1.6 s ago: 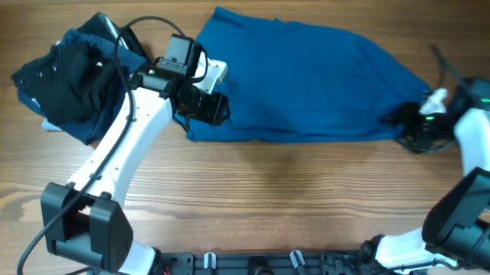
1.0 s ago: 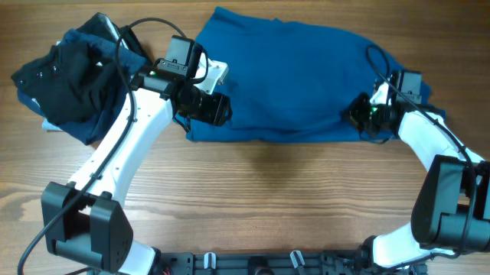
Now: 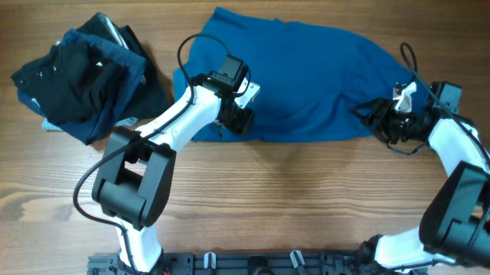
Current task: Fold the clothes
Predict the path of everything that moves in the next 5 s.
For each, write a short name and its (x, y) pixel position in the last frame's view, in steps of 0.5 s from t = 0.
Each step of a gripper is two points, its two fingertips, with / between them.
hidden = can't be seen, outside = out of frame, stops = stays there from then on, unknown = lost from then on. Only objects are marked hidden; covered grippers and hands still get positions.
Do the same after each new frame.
blue shirt: (296, 85) (296, 85) (296, 85) (296, 85) (295, 86) (294, 90) (294, 91) (294, 91) (296, 92) (297, 94) (294, 96)
robot's left gripper: (234, 122)/(248, 129) (239, 121)/(239, 121) (235, 69)/(260, 84) (202, 130)/(234, 141) (192, 143)/(192, 143) (190, 144)/(190, 144) (187, 146)/(187, 146) (187, 145)/(187, 145) (187, 146)/(187, 146) (177, 150)/(191, 151) (193, 72)/(227, 73)
robot's right gripper: (352, 110)/(361, 121) (361, 100)/(371, 109) (362, 101)/(373, 110) (378, 109)/(392, 122) (400, 111)/(414, 126) (399, 119)/(408, 131) (414, 92)/(415, 93) (417, 122)/(425, 137) (427, 142)/(428, 142) (446, 141)/(450, 150) (457, 94)/(466, 109)

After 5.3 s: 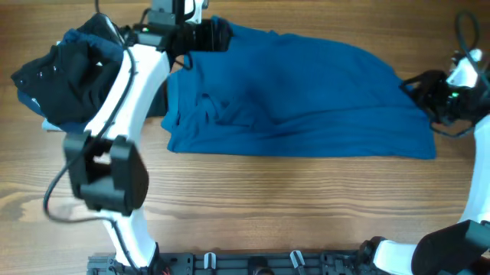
blue shirt: (292, 98) (292, 98) (292, 99) (292, 100) (293, 106) (296, 119) (298, 133) (297, 136) stops
robot's left gripper: (199, 33)/(231, 34) (209, 27)/(232, 28) (222, 39)/(222, 39) (193, 78)/(225, 77) (172, 122)/(208, 119) (185, 152)/(186, 152) (190, 191)/(191, 191) (169, 161)/(203, 151) (198, 66)/(223, 64) (206, 56)/(223, 55) (216, 58)/(218, 58)
robot's right gripper: (402, 85)/(414, 97) (364, 104)/(375, 113) (353, 106)/(364, 114) (383, 112)/(405, 127) (402, 140)/(415, 155) (414, 160)/(414, 160) (432, 179)/(433, 180) (446, 132)/(455, 146) (406, 105)/(417, 116) (406, 111)/(416, 122) (408, 104)/(421, 117)

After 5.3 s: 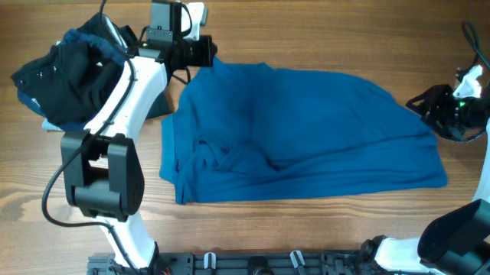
robot's left gripper: (213, 53)/(216, 53) (200, 43)/(223, 46) (205, 63)/(214, 64) (213, 71)/(213, 71) (228, 114)/(229, 115) (219, 83)/(239, 88) (231, 93)/(235, 94) (231, 61)/(231, 61) (215, 47)/(230, 50) (196, 58)/(223, 60) (220, 67)/(220, 67)
robot's right gripper: (408, 104)/(421, 117) (407, 106)/(419, 119) (402, 112)/(414, 126) (401, 113)/(413, 127) (402, 112)/(414, 126) (402, 111)/(415, 125) (402, 111)/(415, 125) (402, 111)/(415, 125) (409, 96)/(424, 111) (405, 88)/(421, 102) (405, 86)/(421, 101)

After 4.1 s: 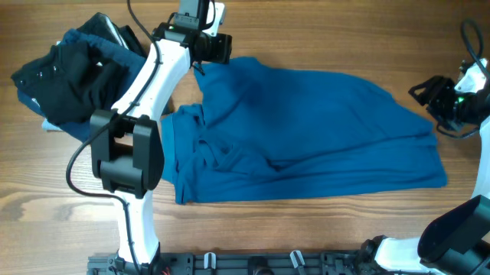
blue shirt: (296, 136) (295, 133) (293, 130) (292, 128) (292, 128) (292, 128) (292, 128) (294, 127) (299, 125) stops
robot's left gripper: (208, 47)/(230, 51) (201, 60)/(224, 62) (222, 66)/(222, 66) (224, 21)/(224, 21) (224, 34)/(224, 34) (223, 36)/(223, 36) (223, 37)/(223, 37) (223, 38)/(223, 38) (223, 39)/(223, 39) (222, 44)/(222, 44) (222, 44)/(222, 44)
robot's right gripper: (411, 91)/(427, 107) (405, 87)/(421, 101) (405, 86)/(421, 100) (407, 60)/(426, 67) (374, 78)/(395, 86) (370, 92)/(374, 93) (370, 87)/(380, 92) (383, 88)/(383, 88) (408, 65)/(408, 65) (415, 57)/(428, 64) (393, 74)/(402, 82)

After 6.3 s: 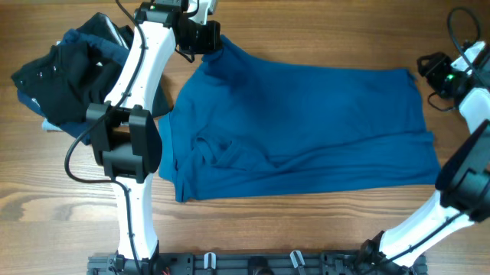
blue shirt: (299, 126) (300, 126) (302, 125) (303, 125) (303, 125) (303, 125) (303, 125) (304, 126) (304, 128) (305, 137) (306, 146)
robot's left gripper: (222, 45)/(222, 45) (222, 46)/(222, 46) (222, 47)/(222, 47) (220, 49)/(220, 49) (220, 49)/(220, 49) (220, 48)/(220, 48) (224, 49)/(224, 49) (224, 51)/(224, 51) (215, 60)/(215, 60) (204, 100)/(204, 100) (213, 139)/(213, 139)
robot's right gripper: (418, 61)/(429, 74) (398, 67)/(405, 76) (430, 56)/(430, 57) (420, 71)/(420, 72) (427, 57)/(434, 63) (420, 53)/(431, 64) (402, 62)/(414, 78) (413, 70)/(413, 70) (419, 73)/(419, 73) (422, 89)/(422, 89) (424, 104)/(424, 104)

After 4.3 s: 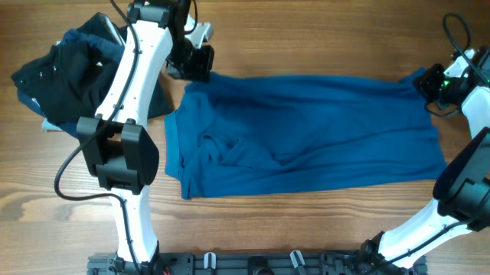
blue shirt: (305, 132) (305, 144) (306, 150) (306, 150) (306, 150) (306, 150) (306, 150) (306, 150) (306, 150) (306, 151) (316, 150)
robot's left gripper: (208, 80)/(209, 80) (208, 116)/(208, 116) (209, 151)/(209, 151) (195, 162)/(209, 162) (184, 154)/(199, 152) (185, 147)/(204, 144) (188, 143)/(210, 139) (188, 142)/(211, 138) (187, 145)/(211, 141) (187, 144)/(211, 140) (176, 119)/(201, 116)
robot's right gripper: (414, 82)/(414, 82) (425, 98)/(425, 98) (425, 108)/(425, 108) (424, 112)/(429, 118) (423, 113)/(431, 122) (422, 119)/(433, 132) (425, 134)/(425, 134) (433, 131)/(440, 141) (418, 121)/(442, 143) (422, 139)/(423, 140) (444, 129)/(445, 129)

